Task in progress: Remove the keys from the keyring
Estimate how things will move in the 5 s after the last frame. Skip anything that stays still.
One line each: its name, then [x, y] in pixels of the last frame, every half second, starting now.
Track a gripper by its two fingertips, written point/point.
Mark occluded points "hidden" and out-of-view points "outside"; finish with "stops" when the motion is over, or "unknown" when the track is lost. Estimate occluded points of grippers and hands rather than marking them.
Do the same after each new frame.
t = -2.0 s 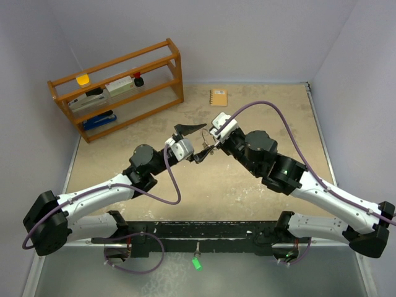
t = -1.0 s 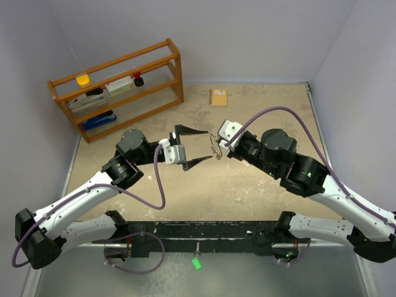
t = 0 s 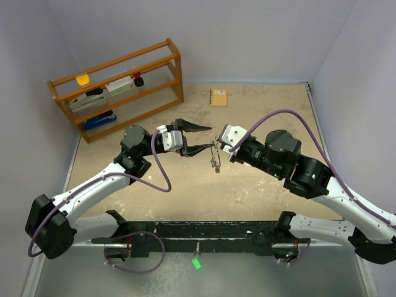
large metal keyring with clips: [215, 157] [215, 155] [213, 153] [213, 154] [212, 154] [211, 150] [210, 147] [209, 145] [206, 139] [204, 137] [202, 134]
key with yellow tag: [220, 140] [220, 140] [220, 140] [219, 139] [219, 138] [218, 137] [217, 135] [217, 134] [218, 132] [218, 130] hidden
robot's left gripper: [211, 129]/[214, 143] [214, 135]/[214, 149] [215, 137]/[215, 151] [219, 138]/[218, 147] [219, 138]/[217, 149] [219, 138]/[219, 142] [220, 137]/[219, 142] [220, 136]/[220, 138] [219, 131]/[219, 133] [218, 126]/[218, 127] [216, 124]/[216, 125]
robot's right gripper: [218, 137]/[219, 136] [218, 137]/[219, 136] [218, 136]/[218, 136] [217, 136]/[217, 136] [216, 136]/[217, 135] [214, 134]/[215, 133] [215, 133]/[215, 132] [216, 131]/[217, 130] [219, 129]/[219, 128] stops

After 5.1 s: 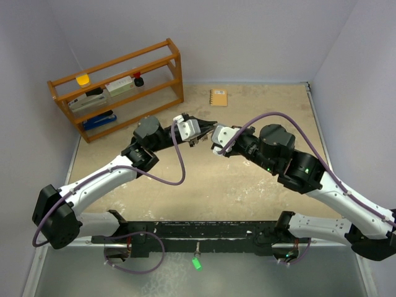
large metal keyring with clips: [202, 133] [204, 129] [201, 134] [205, 133] [215, 139] [223, 144] [220, 141] [219, 142] [214, 139] stops
key with yellow tag: hidden hidden hidden [218, 128] [219, 125] [221, 122] [220, 122] [220, 122] [220, 122] [219, 121] [216, 120]
robot's left gripper: [216, 122]/[216, 124] [217, 118]/[218, 120] [215, 124]/[216, 127] [208, 127]/[209, 131] [212, 128]/[214, 140] [216, 121]/[219, 135] [210, 114]/[216, 127] [201, 112]/[208, 126] [206, 113]/[212, 127] [198, 110]/[207, 123] [210, 119]/[220, 138]
robot's right gripper: [220, 126]/[220, 125] [222, 122]/[223, 121] [220, 126]/[221, 125] [221, 125]/[221, 124] [221, 120]/[221, 119] [221, 118]/[221, 117] [220, 119]/[221, 118] [220, 119]/[220, 118] [220, 119]/[220, 118] [217, 119]/[217, 118] [214, 117]/[215, 116]

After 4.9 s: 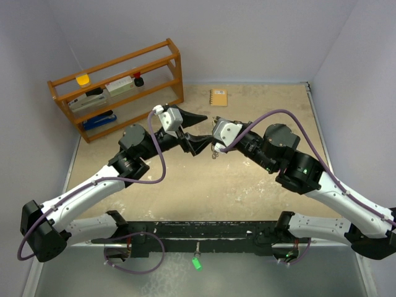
large metal keyring with clips: [215, 142] [212, 139] [208, 136] [206, 134] [208, 136] [210, 137] [209, 137] [209, 137] [208, 137] [206, 135] [201, 135]
robot's left gripper: [208, 117]/[217, 135] [210, 117]/[222, 134] [208, 115]/[218, 126] [211, 116]/[215, 121] [209, 120]/[214, 125] [206, 115]/[215, 126] [208, 115]/[217, 125] [210, 116]/[219, 125] [211, 115]/[219, 124] [214, 117]/[218, 121] [212, 121]/[213, 123]

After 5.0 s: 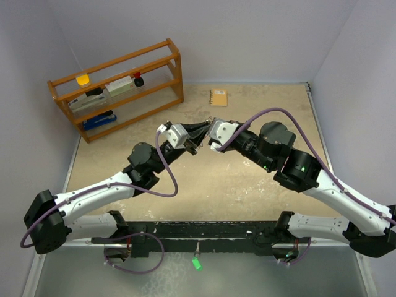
large metal keyring with clips: [200, 135] [196, 136] [195, 137] [204, 132] [210, 133] [210, 136] [210, 136] [209, 134] stops
robot's left gripper: [210, 121]/[212, 123] [208, 123]/[209, 124] [208, 125]/[210, 128] [202, 127]/[210, 138] [191, 115]/[207, 132] [197, 115]/[213, 133] [199, 114]/[210, 125] [204, 116]/[214, 127] [211, 116]/[217, 123] [211, 115]/[218, 121] [212, 116]/[215, 118]

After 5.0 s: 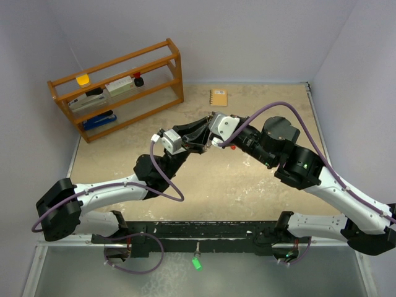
large metal keyring with clips: [208, 134] [207, 133] [207, 133] [208, 134] [207, 133] [207, 133] [199, 133] hidden hidden hidden hidden
robot's left gripper: [211, 115]/[214, 118] [212, 118]/[216, 121] [210, 118]/[215, 123] [210, 118]/[215, 122] [211, 116]/[217, 121] [213, 118]/[215, 119] [208, 117]/[210, 119] [202, 120]/[203, 122] [208, 128]/[209, 130] [213, 132]/[214, 134] [210, 143]/[211, 145]
robot's right gripper: [211, 113]/[212, 112] [211, 112]/[211, 112] [211, 112]/[211, 112] [211, 112]/[211, 112] [211, 112]/[211, 112] [211, 112]/[211, 112] [207, 110]/[208, 109] [207, 111]/[207, 110] [209, 115]/[209, 114] [211, 119]/[211, 118] [207, 129]/[207, 128]

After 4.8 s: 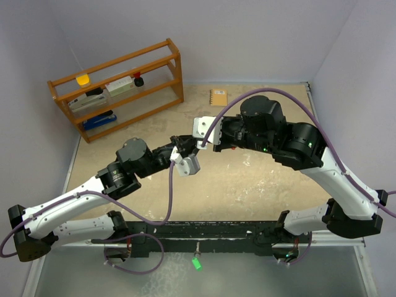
large metal keyring with clips: hidden hidden hidden [210, 179] [214, 166] [206, 158] [194, 155] [196, 152] stops
robot's left gripper: [210, 138]/[211, 140] [211, 148]/[212, 150] [209, 154]/[209, 156] [218, 171]/[218, 173] [222, 165]/[221, 167] [208, 135]/[209, 137] [198, 141]/[199, 142] [195, 134]/[196, 134] [190, 135]/[194, 135] [176, 136]/[188, 137] [168, 132]/[183, 132]
robot's right gripper: [208, 124]/[208, 123] [206, 135]/[206, 134] [201, 141]/[201, 141] [186, 144]/[186, 143] [228, 99]/[228, 98] [252, 93]/[253, 93] [241, 110]/[242, 110] [237, 117]/[237, 117] [225, 126]/[225, 126] [213, 128]/[214, 128] [211, 130]/[216, 128]

